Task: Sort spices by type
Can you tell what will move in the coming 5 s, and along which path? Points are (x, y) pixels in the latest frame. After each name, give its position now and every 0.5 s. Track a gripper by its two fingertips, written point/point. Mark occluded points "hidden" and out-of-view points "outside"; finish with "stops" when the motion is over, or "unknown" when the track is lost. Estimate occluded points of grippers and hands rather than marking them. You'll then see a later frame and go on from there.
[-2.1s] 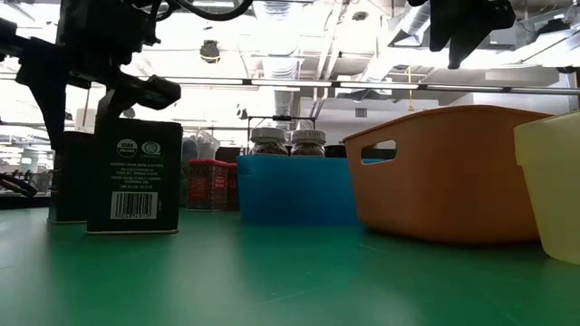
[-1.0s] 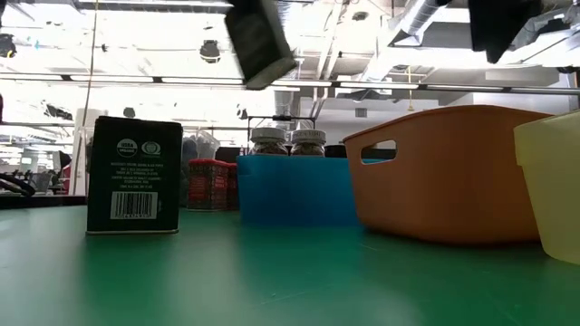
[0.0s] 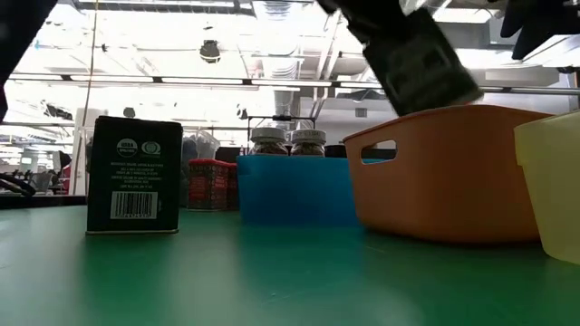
dark green spice tin: (134, 175) (134, 175) (134, 175) (134, 175) (134, 175) (134, 175) (134, 175) (187, 119) (335, 26) (434, 27) (454, 82)
robot's left gripper: (412, 46)/(406, 33) (407, 111)/(400, 113) (406, 108)/(392, 110) (253, 73)/(236, 51) (176, 106)/(148, 80) (141, 144)/(117, 122) (149, 167)/(130, 151) (165, 135)/(161, 121) outside (439, 22)/outside (450, 57)/(450, 50)
robot's right gripper: (502, 39)/(515, 61) (505, 36)/(517, 59) (499, 35)/(512, 58) (498, 37)/(510, 59) (484, 25)/(494, 50) (490, 21)/(498, 48) (490, 23)/(498, 49) (485, 30)/(494, 54) (492, 40)/(503, 61) (496, 42)/(507, 61) (495, 34)/(509, 55)

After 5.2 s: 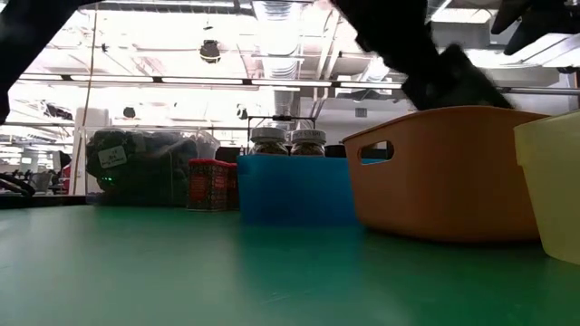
dark green spice tin: (462, 104) (425, 128) (420, 132) (420, 132) hidden hidden hidden hidden hidden hidden hidden
red paprika tin: (208, 185) (208, 185) (208, 185) (208, 185) (208, 185) (208, 185) (208, 185) (208, 185) (208, 185) (227, 152) (260, 97)
robot's left gripper: (451, 84)/(450, 79) (427, 112)/(422, 114) (426, 111)/(413, 116) (431, 108)/(412, 113) (369, 111)/(368, 110) (270, 99)/(278, 96) (196, 139)/(219, 134) (187, 158)/(223, 154) (193, 175)/(228, 175) (198, 179)/(225, 180) (196, 163)/(212, 163)
robot's right gripper: (493, 34)/(506, 55) (489, 30)/(503, 53) (489, 30)/(503, 53) (489, 30)/(503, 53) (490, 30)/(503, 53) (489, 30)/(502, 52) (481, 23)/(493, 47) (480, 20)/(491, 45) stops

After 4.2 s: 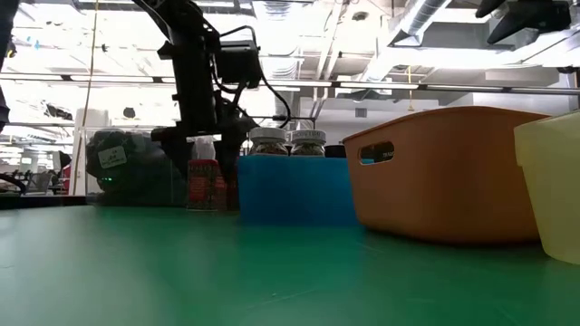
red paprika tin: (208, 185) (240, 130) (273, 75) (299, 32) hidden hidden (553, 60) (537, 92) (556, 129) (573, 150) (573, 150)
orange plastic basket: (455, 175) (455, 175) (455, 175) (455, 175) (455, 175) (455, 175) (452, 175) (441, 175) (435, 176) stops
yellow plastic bin: (562, 186) (562, 186) (562, 186) (562, 186) (562, 186) (562, 186) (559, 186) (546, 185) (536, 185) stops
robot's left gripper: (193, 181)/(229, 181) (202, 179)/(221, 180) (205, 128)/(221, 123) (318, 22)/outside outside outside outside (545, 104)/outside (540, 107)/outside (474, 59)/(531, 10) (306, 83)/(309, 82)
robot's right gripper: (477, 18)/(489, 44) (477, 17)/(489, 43) (477, 17)/(489, 43) (477, 18)/(489, 43) (514, 29)/(522, 53) (504, 29)/(513, 52) (500, 29)/(510, 52) (498, 28)/(508, 51) stops

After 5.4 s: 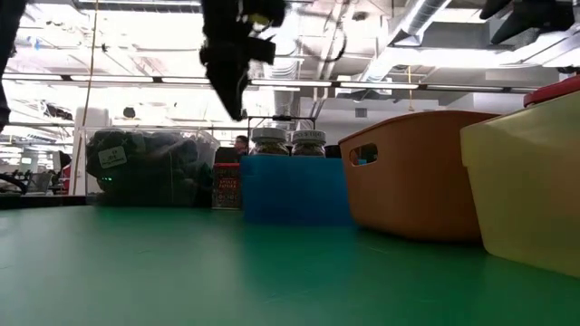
red paprika tin: (228, 186) (228, 186) (228, 186) (225, 183) (218, 184) (215, 186) (215, 186) (215, 186) (228, 161) (261, 99) (293, 38)
robot's left gripper: (241, 117)/(238, 117) (243, 150)/(235, 153) (241, 154)/(234, 154) (242, 171)/(232, 174) (230, 165)/(218, 166) (218, 164)/(208, 166) (217, 158)/(207, 159) (224, 166)/(210, 166) (214, 180)/(204, 181) (209, 137)/(204, 130) (278, 48)/(278, 26)
robot's right gripper: (482, 19)/(493, 44) (476, 26)/(491, 49) (470, 31)/(487, 53) (467, 28)/(485, 51) (468, 28)/(485, 52) (468, 28)/(485, 52) (465, 25)/(482, 49) (461, 21)/(478, 47) (459, 18)/(476, 44) (466, 17)/(481, 44) outside/(453, 17)

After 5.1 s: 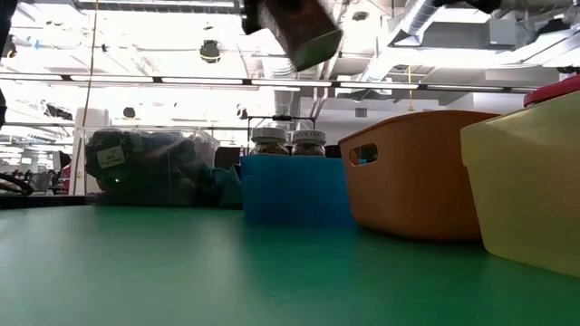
red paprika tin: (300, 25) (395, 2) (451, 1) (450, 0) (403, 0) (372, 2) (363, 4) (361, 5) (373, 3) (417, 0) hidden
robot's left gripper: (290, 40)/(294, 15) (369, 8)/outside outside outside (379, 3)/outside (351, 8)/outside (350, 10)/outside (349, 11)/outside (346, 15)/outside (312, 25)/outside (308, 21)/outside
robot's right gripper: outside/(440, 9) outside outside outside outside outside outside outside outside outside outside

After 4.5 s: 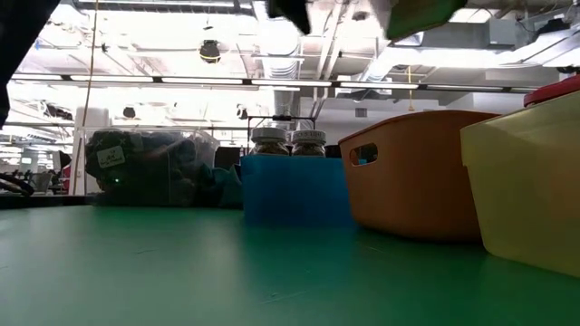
red paprika tin: (573, 150) (573, 150) (573, 150) (573, 150) (573, 150) (558, 152) stops
robot's left gripper: (312, 25)/outside (308, 21)/outside outside outside (250, 23)/(267, 0) (235, 16)/outside (236, 15)/outside (244, 10)/outside (201, 48)/(207, 33) (191, 75)/(192, 72) (170, 86)/(170, 86)
robot's right gripper: outside outside outside outside outside outside outside outside (485, 12)/(477, 63) (435, 45)/(433, 83) (453, 59)/(453, 94)

